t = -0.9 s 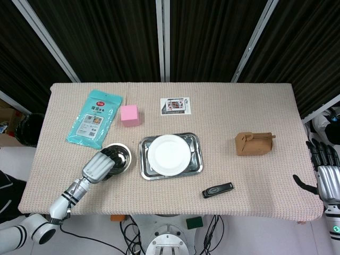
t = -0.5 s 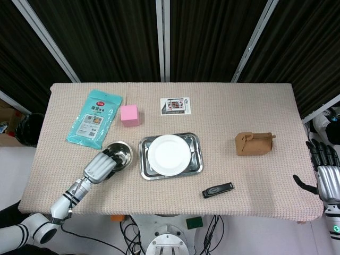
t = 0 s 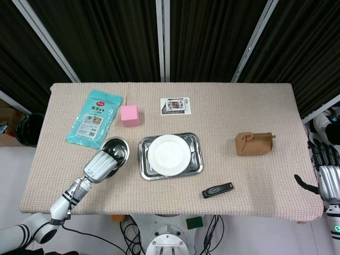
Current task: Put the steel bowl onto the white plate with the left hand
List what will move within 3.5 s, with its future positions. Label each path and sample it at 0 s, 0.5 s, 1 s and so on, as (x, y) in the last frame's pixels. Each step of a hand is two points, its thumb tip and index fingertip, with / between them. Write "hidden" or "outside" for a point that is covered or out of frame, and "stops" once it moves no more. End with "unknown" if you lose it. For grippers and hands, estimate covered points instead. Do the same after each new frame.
steel bowl: (114, 152) (138, 145) (161, 149) (167, 152) (176, 154) stops
left hand: (117, 167)/(120, 159) (141, 159)/(144, 151) (164, 162)/(167, 156) (169, 165)/(174, 160) (169, 166)/(176, 161) (163, 163)/(170, 156) (101, 157)/(107, 143) (50, 182)/(49, 153)
right hand: (295, 175)/(309, 142) (296, 175)/(310, 141) (298, 175)/(312, 142) (301, 175)/(317, 141) (302, 175)/(318, 141) (300, 174)/(315, 141) (296, 175)/(310, 142) (293, 178)/(305, 145)

